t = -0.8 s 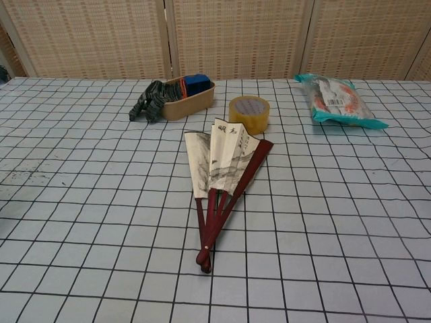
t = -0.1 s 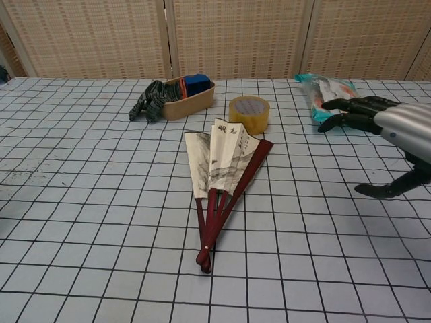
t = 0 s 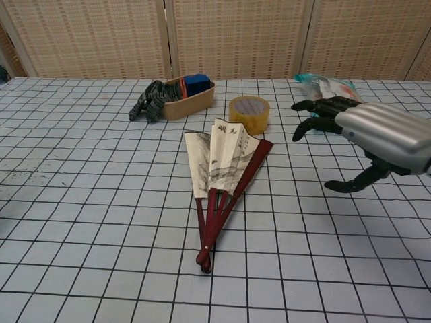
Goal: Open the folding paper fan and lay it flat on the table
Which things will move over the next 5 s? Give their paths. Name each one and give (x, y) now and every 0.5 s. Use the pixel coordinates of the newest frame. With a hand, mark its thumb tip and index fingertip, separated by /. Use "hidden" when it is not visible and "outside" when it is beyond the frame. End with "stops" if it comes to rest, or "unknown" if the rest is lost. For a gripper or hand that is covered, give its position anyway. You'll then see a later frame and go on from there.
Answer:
folding paper fan with dark red ribs: (224, 177) (224, 177) (223, 178) (203, 173) (152, 133) (109, 96) (90, 90) (83, 91) (99, 82) (126, 75) (148, 74)
left robot hand: outside outside outside outside (0, 202)/(4, 167) (54, 171)/(67, 122) (83, 146)/(77, 109) (91, 131)/(77, 109) (80, 122)/(71, 104) (58, 111)/(53, 97) (44, 107)/(40, 97)
right robot hand: (325, 184)/(294, 140) (272, 191)/(249, 160) (247, 187)/(237, 174) (229, 165)/(221, 160) (197, 116)/(193, 107) (165, 82)/(161, 71) (150, 74)/(144, 62) (143, 74)/(138, 63) (168, 64)/(163, 52) (219, 50)/(210, 43) (267, 44)/(256, 38)

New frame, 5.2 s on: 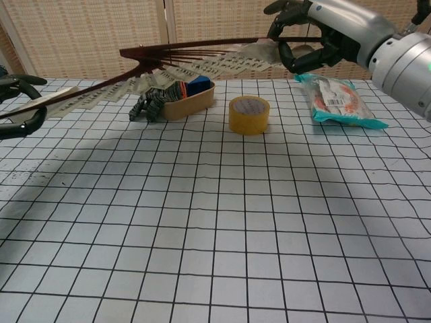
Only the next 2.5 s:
folding paper fan with dark red ribs: (155, 75) (172, 96) (189, 140) (194, 178) (178, 196) (125, 187)
left robot hand: (42, 108)/(39, 98) (46, 118)/(44, 108) (58, 166)/(71, 142) (69, 204)/(79, 143) (47, 214)/(70, 153) (0, 199)/(3, 127)
right robot hand: (282, 43)/(271, 38) (312, 69)/(300, 63) (329, 133)/(310, 126) (332, 190)/(300, 142) (379, 220)/(326, 149) (425, 186)/(374, 105)

